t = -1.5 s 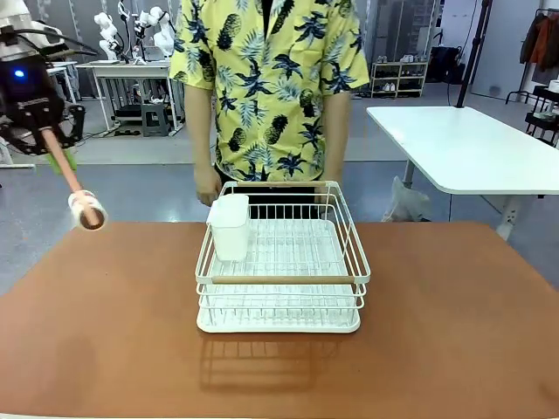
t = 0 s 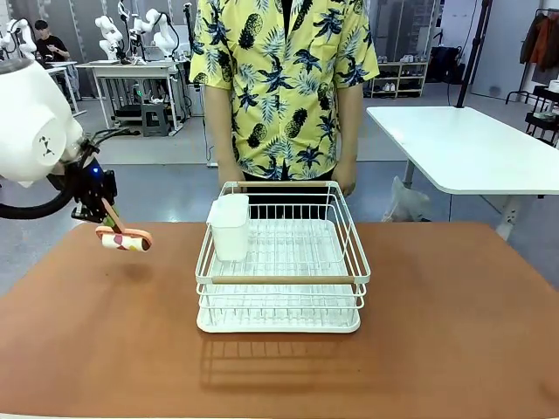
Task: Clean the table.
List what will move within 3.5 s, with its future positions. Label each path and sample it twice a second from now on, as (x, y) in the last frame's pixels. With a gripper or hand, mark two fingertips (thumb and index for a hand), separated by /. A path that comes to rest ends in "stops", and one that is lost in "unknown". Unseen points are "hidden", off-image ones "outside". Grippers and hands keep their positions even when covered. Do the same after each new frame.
pink lint roller: (121, 233) (121, 240) (121, 247) (120, 258) (119, 265) stops
hand on the left: (242, 188)/(234, 200) (236, 187)/(228, 199) (230, 187)/(222, 198) (228, 187)/(220, 199) (227, 187)/(219, 199) (228, 187)/(221, 199) (233, 187)/(225, 199) (238, 187)/(230, 200)
hand on the right: (335, 186)/(341, 196) (329, 186)/(336, 197) (323, 187)/(330, 198) (320, 189)/(326, 201) (318, 190)/(324, 203) (319, 190)/(325, 202) (323, 188)/(329, 200) (329, 188)/(336, 199)
robot's left gripper: (114, 215)/(110, 222) (116, 227)/(113, 233) (119, 215)/(104, 242) (114, 218)/(94, 246) (97, 207)/(69, 231) stops

